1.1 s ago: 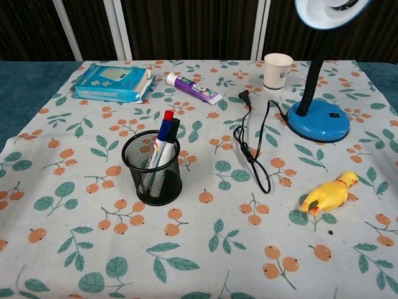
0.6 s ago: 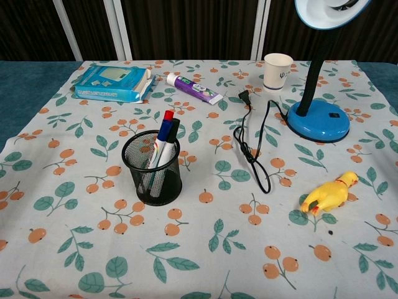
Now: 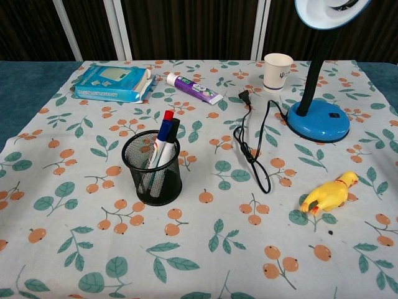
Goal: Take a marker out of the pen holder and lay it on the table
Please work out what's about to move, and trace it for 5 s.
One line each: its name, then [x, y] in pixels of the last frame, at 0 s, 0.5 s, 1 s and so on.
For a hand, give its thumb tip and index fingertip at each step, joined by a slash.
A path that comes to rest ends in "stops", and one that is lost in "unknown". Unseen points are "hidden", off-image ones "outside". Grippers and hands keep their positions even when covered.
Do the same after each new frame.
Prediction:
green marker with red cap: [159, 151] [159, 151] [159, 151] [159, 151] [159, 151] [159, 152] [160, 152] [160, 153] [160, 153] [162, 143] [135, 86]
white marker with blue cap: [154, 157] [154, 157] [154, 157] [154, 157] [154, 157] [155, 158] [157, 159] [158, 161] [158, 163] stops
robot hand with orange thumb: outside outside [56, 80]/[83, 55] [109, 111]/[130, 93] [139, 128]/[154, 113] [156, 134]/[167, 119] [162, 135]/[170, 119] [164, 137]/[171, 120] [165, 140]/[171, 122] [164, 131]/[171, 118] [132, 74]/[140, 59]

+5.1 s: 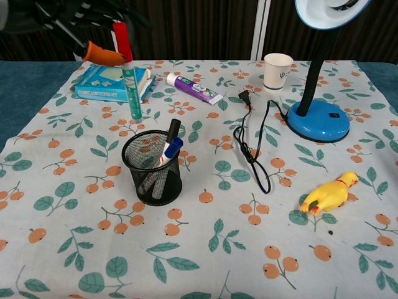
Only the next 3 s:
green marker with red cap: [129, 72] [75, 71] [90, 118] [109, 149] [127, 152] [139, 159] [139, 159]
robot hand with orange thumb: [124, 60]/[132, 44] [67, 57]/[75, 44] [85, 106]/[91, 95] [106, 135]/[113, 126] [107, 124]/[130, 93] [45, 91]/[64, 45] outside

